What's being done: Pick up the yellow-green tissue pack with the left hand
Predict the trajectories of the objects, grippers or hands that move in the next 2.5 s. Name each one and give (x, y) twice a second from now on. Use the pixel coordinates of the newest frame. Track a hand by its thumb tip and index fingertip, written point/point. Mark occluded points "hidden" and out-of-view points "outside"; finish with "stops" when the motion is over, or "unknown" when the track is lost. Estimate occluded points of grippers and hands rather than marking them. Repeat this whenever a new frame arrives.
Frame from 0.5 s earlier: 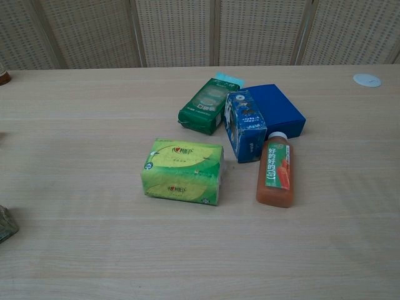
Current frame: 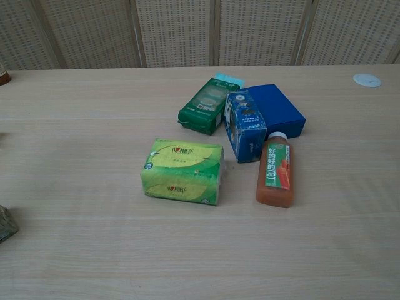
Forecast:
yellow-green tissue pack: (182, 171) (182, 171) (182, 171) (182, 171) (170, 127) (153, 61)
five-fingered robot hand: outside (42, 159)/(78, 84) (148, 178)/(176, 112) (180, 184)/(196, 133) (182, 130)/(184, 93) (166, 62)/(164, 21)

